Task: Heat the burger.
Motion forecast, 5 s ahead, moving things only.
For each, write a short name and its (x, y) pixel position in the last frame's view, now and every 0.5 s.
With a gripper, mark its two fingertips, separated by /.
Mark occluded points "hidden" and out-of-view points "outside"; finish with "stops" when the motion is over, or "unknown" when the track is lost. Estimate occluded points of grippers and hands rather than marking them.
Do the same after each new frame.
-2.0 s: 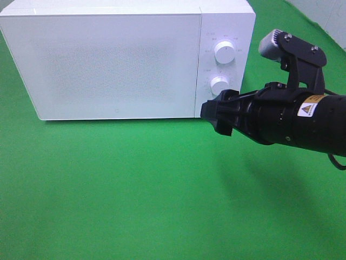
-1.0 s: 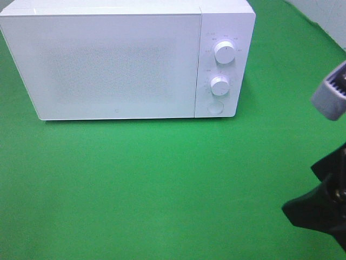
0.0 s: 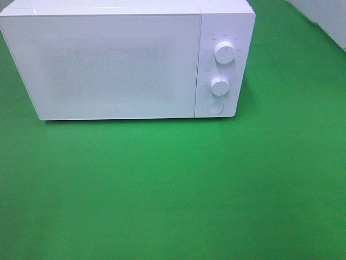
right gripper: outside outside outside outside outside (328, 82)/(321, 57) (288, 97)/(291, 73) (251, 117)/(260, 96) (230, 117)/(239, 100) (241, 109)/(240, 101) (247, 125)/(247, 120)

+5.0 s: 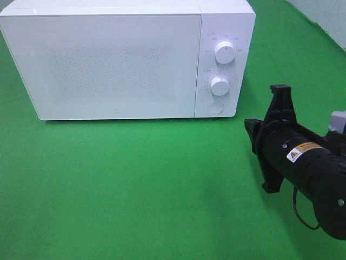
white microwave door: (105, 67) (105, 67) (105, 67) (105, 67) (105, 67) (105, 67) (105, 68) (91, 88) (68, 109) (45, 125) (45, 125)
right gripper: (247, 125)/(247, 120) (231, 120)/(232, 116) (218, 118)/(220, 114) (215, 114)/(216, 110) (214, 110)/(216, 106) (215, 108)/(216, 105) (213, 107)/(215, 104) (212, 107)/(214, 104) (214, 106)/(216, 103) (217, 103)/(218, 100) (218, 114)/(220, 110)

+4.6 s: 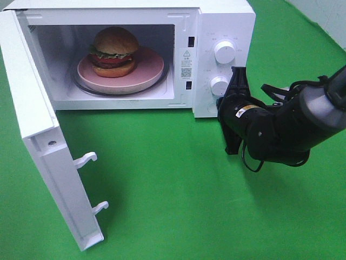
right gripper: (218, 103)/(220, 100) (218, 117)/(220, 113) (218, 130)/(220, 126) (215, 132)/(217, 128) (219, 125)/(222, 121) (221, 123)/(225, 115) (224, 123)/(231, 105) (222, 128)/(232, 97) (201, 126)/(209, 91) (174, 118)/(179, 85) (153, 108)/(157, 77)

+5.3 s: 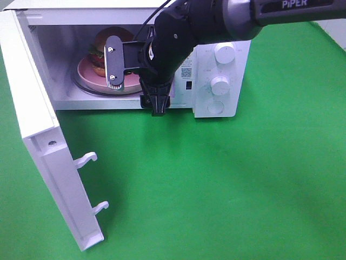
pink plate: (121, 69) (121, 69) (121, 69) (128, 70) (130, 75) (132, 82) (134, 89) (151, 96) (179, 103) (217, 111) (279, 111)
burger: (114, 52) (114, 52) (114, 52) (126, 52) (128, 57) (126, 62) (125, 68) (139, 73) (169, 76) (209, 80) (277, 79)
right gripper: (143, 102)/(146, 73) (131, 100)/(134, 72) (128, 95)/(131, 76) (131, 91)/(132, 82) (135, 94)/(136, 89) (144, 102)/(146, 96) (156, 110)/(158, 104) (179, 117)/(181, 111) (213, 125)/(215, 118) (260, 133)/(262, 127) (321, 135)/(323, 128)

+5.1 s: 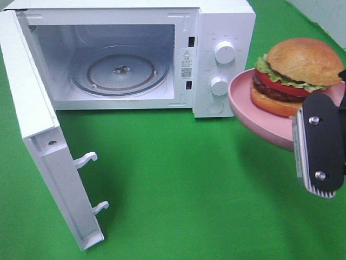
pink plate: (296, 110) (345, 107) (345, 108) hidden hidden hidden (345, 187) stops
burger: (297, 79) (345, 81) hidden hidden hidden hidden hidden hidden hidden hidden hidden
right gripper: (338, 134)/(340, 128) (345, 125)/(345, 119) (345, 136)/(345, 130) (345, 173)/(345, 167) (345, 180)/(345, 174) (342, 184)/(345, 177) (322, 187)/(337, 170) (312, 171)/(323, 150) (329, 164)/(341, 145) outside outside

